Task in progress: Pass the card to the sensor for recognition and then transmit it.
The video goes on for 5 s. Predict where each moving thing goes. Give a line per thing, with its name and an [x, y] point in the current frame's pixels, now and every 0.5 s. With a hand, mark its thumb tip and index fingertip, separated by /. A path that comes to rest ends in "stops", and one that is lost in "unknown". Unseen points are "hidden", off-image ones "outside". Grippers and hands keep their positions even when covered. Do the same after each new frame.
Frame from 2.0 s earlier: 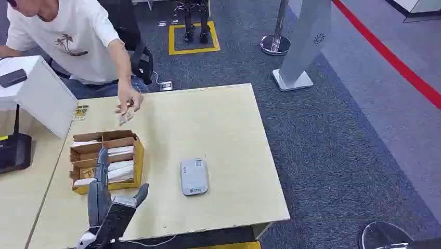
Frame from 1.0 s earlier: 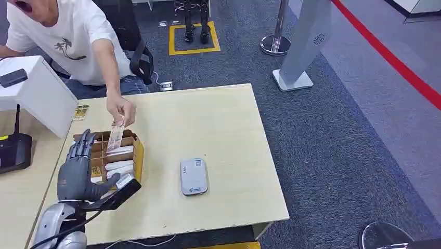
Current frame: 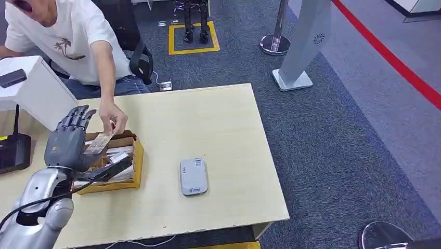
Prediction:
pinkish printed card: [99, 144] [100, 136] [100, 134] hidden hidden hidden hidden hidden hidden [158, 176] [152, 170]
left robot hand: [104, 151]/[94, 111] [98, 139]/[98, 132] [106, 137]/[104, 130] [131, 137]/[130, 131] [143, 139]/[145, 132] [147, 141]/[150, 134] [150, 143]/[153, 136] [158, 148]/[161, 140] [167, 164]/[168, 156] [159, 179]/[160, 172] [156, 171]/[155, 164]
human hand on the right: [108, 134]/[115, 133] [110, 123]/[115, 125] [106, 89]/[110, 95] [88, 105]/[89, 117] [85, 110]/[86, 123] [103, 120]/[108, 130] [124, 132]/[135, 139] [121, 132]/[134, 140] [108, 122]/[111, 128] [101, 120]/[107, 129] [101, 120]/[107, 129]

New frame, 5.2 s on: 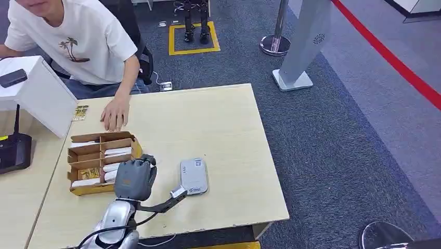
pinkish printed card: [150, 168] [157, 170] [164, 173] [169, 176] [170, 178] [172, 182] [169, 181] [154, 168] [167, 164] [180, 165] [176, 171]
left robot hand: [154, 167]/[154, 161] [160, 171]/[160, 165] [167, 175]/[166, 168] [170, 178]/[170, 171] [171, 180]/[170, 174] [172, 184]/[171, 177] [170, 183]/[169, 177] [158, 168]/[158, 162] [169, 166]/[168, 159] [181, 166]/[181, 160] [178, 172]/[177, 166]

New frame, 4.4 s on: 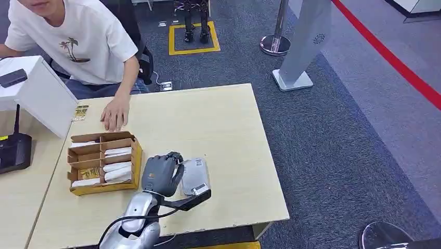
pinkish printed card: [181, 164] [177, 170] [173, 176] [170, 181] [170, 179] [170, 177] [172, 175] [184, 175] [187, 182] [167, 175] [133, 159]
left robot hand: [182, 165]/[181, 159] [179, 171]/[178, 165] [175, 177]/[174, 171] [172, 182]/[172, 176] [171, 180]/[171, 174] [171, 178]/[171, 172] [173, 176]/[173, 170] [185, 177]/[185, 170] [186, 184]/[186, 177] [167, 177]/[167, 171] [135, 161]/[134, 155]

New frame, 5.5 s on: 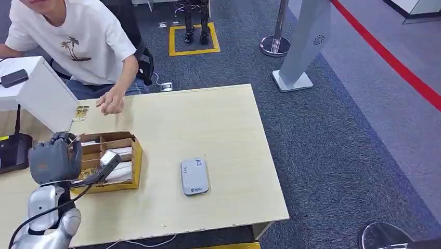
pinkish printed card: [75, 140] [55, 136] [61, 128] [81, 120] [96, 113] stops
left robot hand: [77, 142]/[74, 137] [54, 139]/[50, 134] [48, 138]/[34, 125] [51, 138]/[20, 113] [58, 141]/[16, 105] [80, 156]/[52, 116] [99, 177]/[74, 137] [107, 193]/[83, 154] [111, 200]/[91, 161] [116, 193]/[101, 154] [120, 192]/[108, 154]
human hand on the right: [97, 105]/[103, 113] [58, 120]/[67, 128] [65, 121]/[68, 126] [83, 113]/[85, 117] [107, 114]/[112, 115] [155, 149]/[176, 141] [177, 169]/[205, 163] [177, 170]/[204, 165] [163, 156]/[184, 152] [117, 123]/[121, 129] [99, 112]/[97, 119]

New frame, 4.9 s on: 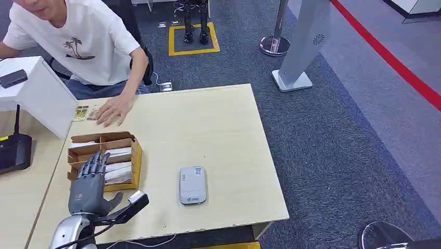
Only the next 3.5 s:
thin pale card: hidden hidden hidden [114, 170] [103, 158] [83, 146] [60, 136] [55, 133]
left robot hand: [121, 193]/[108, 153] [118, 186]/[109, 158] [116, 179]/[109, 162] [114, 172]/[110, 166] [102, 160]/[101, 153] [83, 148]/[82, 141] [59, 138]/[57, 132] [53, 136]/[51, 129]
human hand on the right: [99, 112]/[96, 119] [99, 111]/[97, 119] [99, 111]/[97, 119] [99, 110]/[97, 120] [98, 107]/[97, 118] [89, 110]/[96, 121] [71, 121]/[80, 129] [61, 127]/[59, 134]

